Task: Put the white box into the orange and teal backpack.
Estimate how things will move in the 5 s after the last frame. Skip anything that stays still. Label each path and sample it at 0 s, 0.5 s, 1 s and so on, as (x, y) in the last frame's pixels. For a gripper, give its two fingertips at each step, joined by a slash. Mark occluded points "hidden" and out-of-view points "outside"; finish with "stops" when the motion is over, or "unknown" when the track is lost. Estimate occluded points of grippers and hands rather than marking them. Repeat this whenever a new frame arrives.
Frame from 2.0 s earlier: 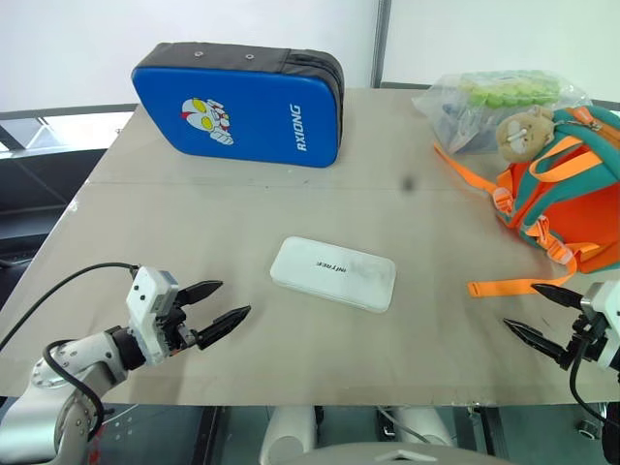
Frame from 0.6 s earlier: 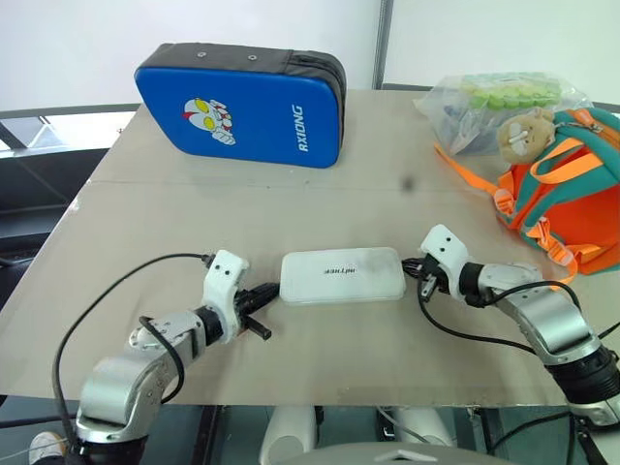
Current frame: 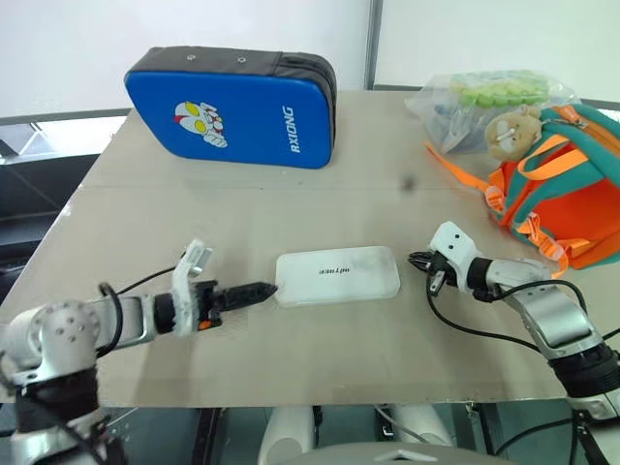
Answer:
white box: (337, 276) (316, 277) (329, 272) (327, 216) (325, 206) (313, 199) (297, 188) (239, 141) (215, 129) (229, 155) (287, 201)
orange and teal backpack: (571, 192) (571, 192) (574, 197) (577, 186) (573, 188) (557, 178) (539, 168) (412, 177) (370, 194) (376, 182) (378, 182)
beige plush hamster keychain: (513, 135) (528, 143) (533, 143) (545, 131) (536, 137) hidden hidden (374, 157) (391, 215) (391, 198) (375, 198)
left gripper: (274, 290)/(278, 288) (299, 274)/(304, 264) (308, 273)/(312, 265) (314, 221)/(317, 213) (311, 211)/(314, 203) (301, 206)/(304, 198) (288, 197)/(290, 189) (224, 155)/(225, 146) (189, 147)/(191, 138) (202, 167)/(206, 161) (274, 197)/(282, 208)
right gripper: (409, 255)/(407, 260) (375, 260)/(373, 264) (417, 221)/(412, 226) (542, 192)/(513, 190) (562, 236)/(527, 240) (531, 187)/(502, 187) (468, 138)/(458, 133) (409, 169)/(404, 167) (401, 180)/(399, 185) (411, 171)/(408, 177) (406, 178)/(403, 184)

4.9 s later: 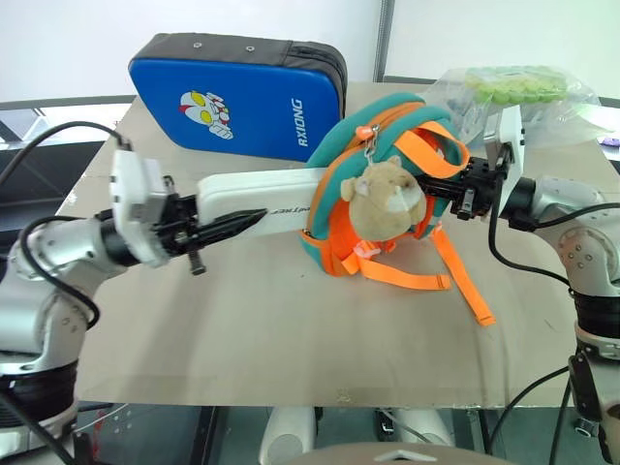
orange and teal backpack: (378, 182) (380, 182) (383, 176) (387, 172) (389, 173) (388, 172) (388, 172) (385, 165) (394, 161) (404, 168) (412, 180)
beige plush hamster keychain: (384, 201) (339, 190) (333, 167) (358, 157) (372, 161) (362, 161) (361, 162) (293, 190) (290, 219) (302, 221) (319, 250)
left gripper: (260, 199)/(268, 210) (332, 189)/(339, 198) (320, 169)/(321, 167) (337, 169)/(338, 161) (357, 180)/(360, 173) (345, 180)/(348, 174) (342, 179)/(345, 172) (277, 205)/(278, 198) (278, 230)/(279, 223) (283, 220)/(294, 223) (262, 228)/(291, 245)
right gripper: (411, 176)/(408, 182) (387, 186)/(384, 190) (377, 177)/(374, 181) (381, 177)/(378, 181) (385, 181)/(382, 186) (385, 179)/(382, 184) (385, 177)/(383, 182) (423, 144)/(419, 149) (445, 140)/(441, 146) (462, 158)/(449, 176) (514, 174)/(479, 210)

